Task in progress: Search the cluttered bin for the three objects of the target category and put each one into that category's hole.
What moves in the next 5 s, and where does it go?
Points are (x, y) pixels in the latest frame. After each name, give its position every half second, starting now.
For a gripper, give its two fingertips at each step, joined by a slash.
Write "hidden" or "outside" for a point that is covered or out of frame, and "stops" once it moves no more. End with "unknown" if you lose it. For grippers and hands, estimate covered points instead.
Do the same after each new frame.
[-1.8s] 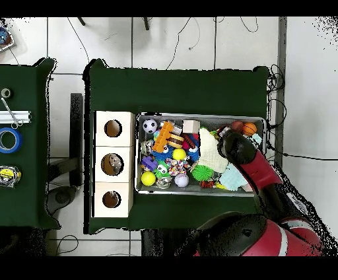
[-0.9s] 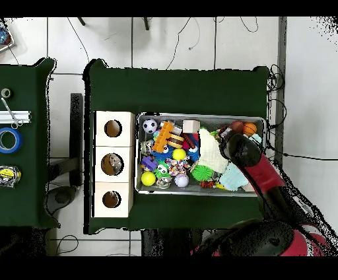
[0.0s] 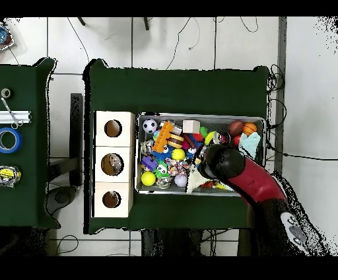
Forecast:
yellow and brown toy food: (200, 163) (209, 167) (216, 156) hidden hidden hidden hidden hidden hidden hidden hidden
gripper: (209, 152)/(210, 153) (211, 164)/(212, 165) (230, 153)/(231, 154) (210, 125)/(211, 126) (170, 114)/(171, 115) (155, 107)/(155, 109) (146, 92)/(146, 94) (126, 89)/(127, 91) (116, 92)/(117, 94) (136, 108)/(137, 110) (155, 117)/(156, 119)

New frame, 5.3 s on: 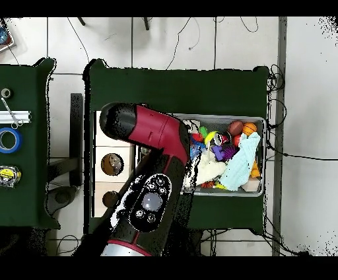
yellow and brown toy food: hidden hidden hidden (132, 123) (130, 124) (127, 126) (124, 127) (123, 127) (122, 128) (119, 128) (118, 128)
gripper: (152, 119)/(152, 121) (141, 118)/(141, 119) (136, 116)/(137, 118) (136, 120)/(136, 121) (135, 120)/(136, 122) (133, 124)/(134, 125) (130, 126)/(131, 127) (130, 126)/(131, 127) (129, 126)/(130, 128) (126, 127)/(126, 128) (125, 127)/(126, 128)

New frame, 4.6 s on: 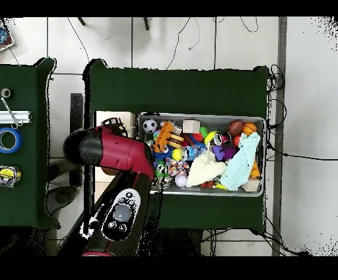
gripper: (126, 127)/(126, 128) (125, 127)/(126, 128) (122, 122)/(127, 132) (116, 126)/(121, 136) (104, 141)/(109, 153) (105, 142)/(110, 154) (121, 137)/(124, 143) (125, 135)/(125, 135) (117, 123)/(117, 123) (109, 115)/(109, 115) (112, 107)/(112, 107)

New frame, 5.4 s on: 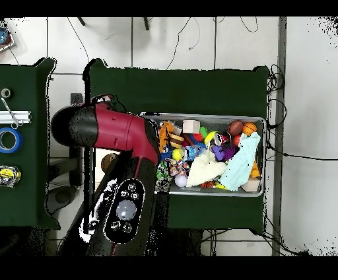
gripper: (121, 107)/(121, 107) (128, 121)/(128, 121) (126, 129)/(126, 129) (120, 130)/(120, 130) (120, 130)/(120, 130) (124, 128)/(124, 128) (126, 123)/(126, 123) (125, 122)/(125, 122) (120, 127)/(120, 127) (113, 136)/(113, 136) (116, 130)/(116, 130)

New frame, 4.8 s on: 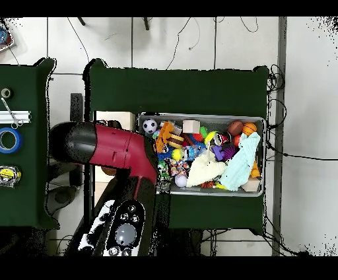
gripper: (113, 136)/(113, 136) (121, 123)/(121, 123) (127, 111)/(127, 111) (127, 110)/(127, 110) (126, 123)/(126, 123) (118, 138)/(118, 138) (116, 131)/(116, 131) (123, 125)/(123, 125) (126, 137)/(126, 137) (120, 138)/(120, 138) (115, 137)/(115, 137)

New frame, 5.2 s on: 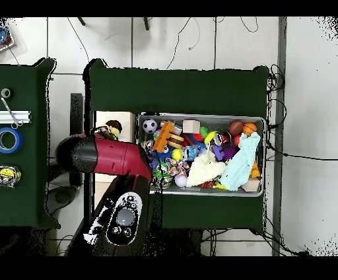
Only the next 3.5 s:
gripper: (115, 137)/(115, 137) (115, 137)/(115, 137) (115, 136)/(115, 136) (114, 139)/(114, 139) (133, 143)/(133, 143) (173, 143)/(173, 143) (227, 142)/(228, 150) (238, 128)/(241, 141)

